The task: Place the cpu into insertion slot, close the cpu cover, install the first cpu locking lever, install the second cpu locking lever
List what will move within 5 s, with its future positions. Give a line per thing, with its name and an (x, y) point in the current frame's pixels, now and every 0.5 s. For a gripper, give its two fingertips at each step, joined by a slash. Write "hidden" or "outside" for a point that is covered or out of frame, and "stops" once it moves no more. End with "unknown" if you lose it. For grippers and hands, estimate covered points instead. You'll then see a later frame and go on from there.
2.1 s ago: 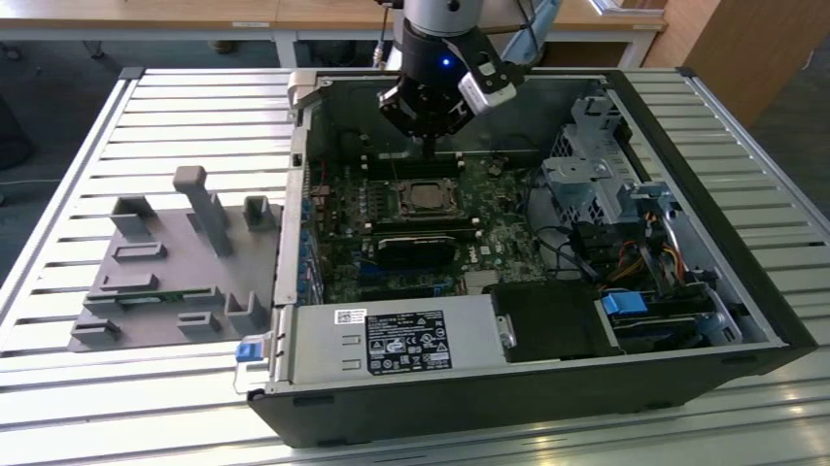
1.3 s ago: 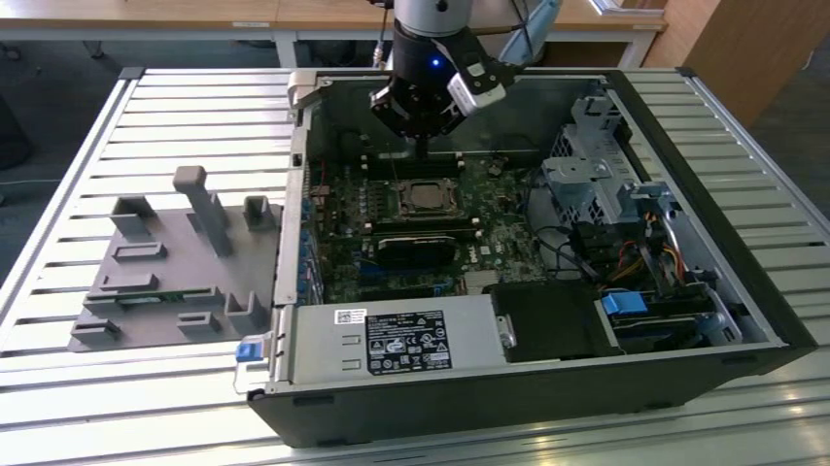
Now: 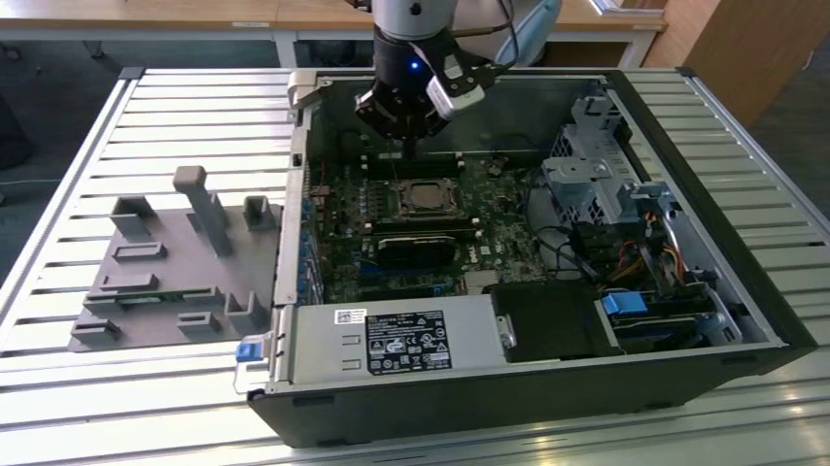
gripper: (413, 182)/(413, 182) (409, 183)/(408, 183) (407, 183)/(406, 183) (405, 184)/(405, 184) (401, 184)/(401, 184) (395, 185)/(395, 185) (391, 186)/(391, 186) (389, 186)/(389, 186) stops

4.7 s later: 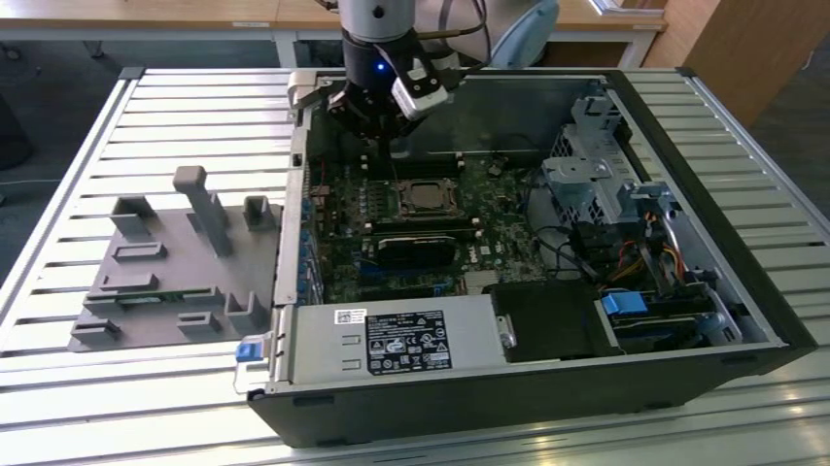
metal cpu locking lever: (394, 168) (394, 168) (394, 168) (394, 168) (394, 168) (394, 168) (394, 168) (396, 167) (403, 167) (416, 170) (419, 171)
gripper: (386, 182)/(386, 182) (383, 182)/(383, 182) (383, 182)/(383, 182) (383, 180)/(382, 180) (382, 179)/(382, 179) (383, 179)/(382, 179) (385, 178)/(385, 178) (391, 178)/(390, 178) (400, 177)/(400, 177) (411, 177)/(410, 177) (413, 176)/(412, 176)

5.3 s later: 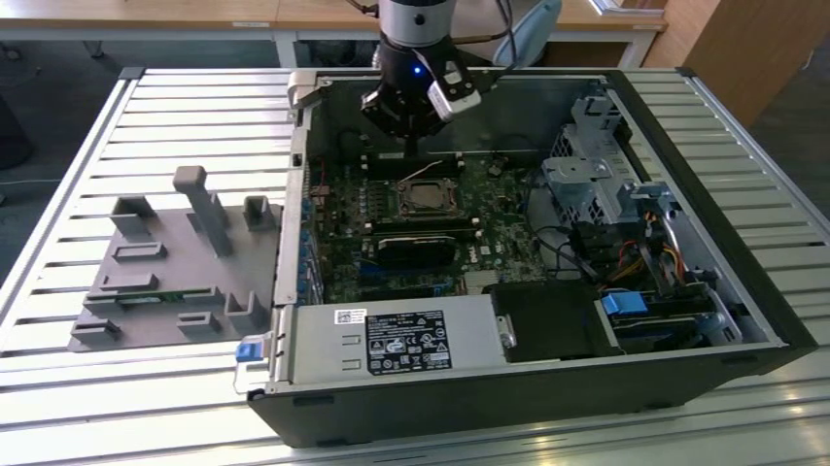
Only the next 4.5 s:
gripper: (412, 176)/(412, 176) (415, 178)/(414, 178) (416, 180)/(416, 180) (417, 183)/(417, 183) (419, 184)/(418, 184) (421, 184)/(420, 184) (422, 185)/(422, 185) (423, 185)/(423, 185) stops

